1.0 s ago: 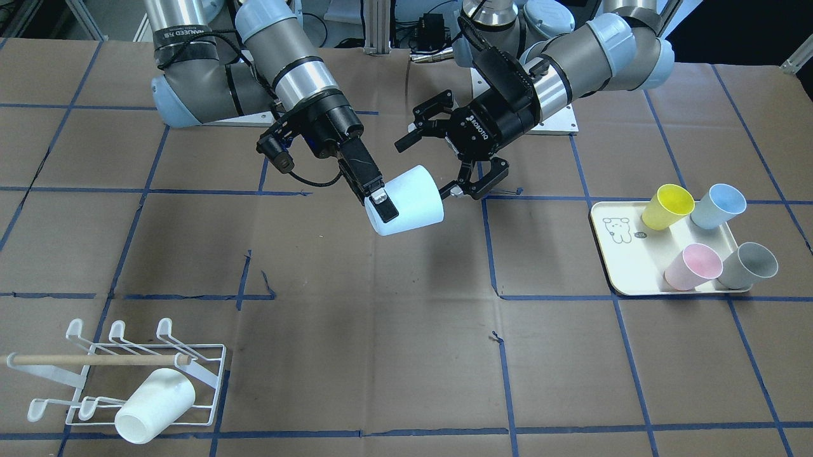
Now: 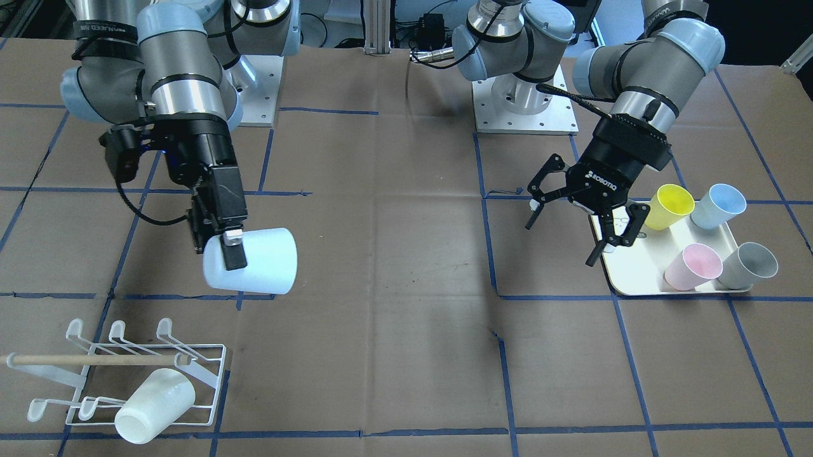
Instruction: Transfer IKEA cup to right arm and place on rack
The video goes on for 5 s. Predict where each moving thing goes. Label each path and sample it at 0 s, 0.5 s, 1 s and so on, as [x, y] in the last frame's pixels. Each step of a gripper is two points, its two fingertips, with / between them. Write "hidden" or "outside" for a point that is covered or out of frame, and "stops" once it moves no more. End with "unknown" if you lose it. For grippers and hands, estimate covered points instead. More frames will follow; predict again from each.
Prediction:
pale blue cup: [250, 260] [144, 299] [37, 337] [28, 365] [26, 392] [24, 419] [35, 418] [47, 416] [58, 414] stops
robot's left gripper: [580, 263]/[526, 228] [624, 284]/[567, 257] [619, 255]/[558, 241] [609, 180]/[550, 180] [587, 158]/[529, 160] [582, 167]/[524, 167] stops
robot's right gripper: [246, 264]/[234, 276] [108, 293]/[83, 302] [8, 343]/outside outside outside [7, 434]/outside [26, 426]/outside [20, 419]/outside outside [44, 348]/outside [123, 308]/[51, 315]

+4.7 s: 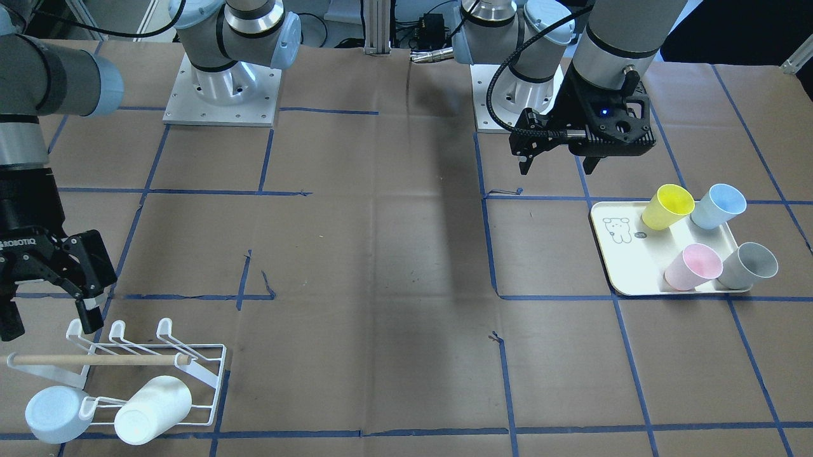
robot's right gripper: [88, 328]/[15, 335] [160, 275]/[91, 281] [201, 225]/[138, 227] [200, 187]/[136, 186] [246, 166]/[181, 167] [254, 141]/[190, 141] stops

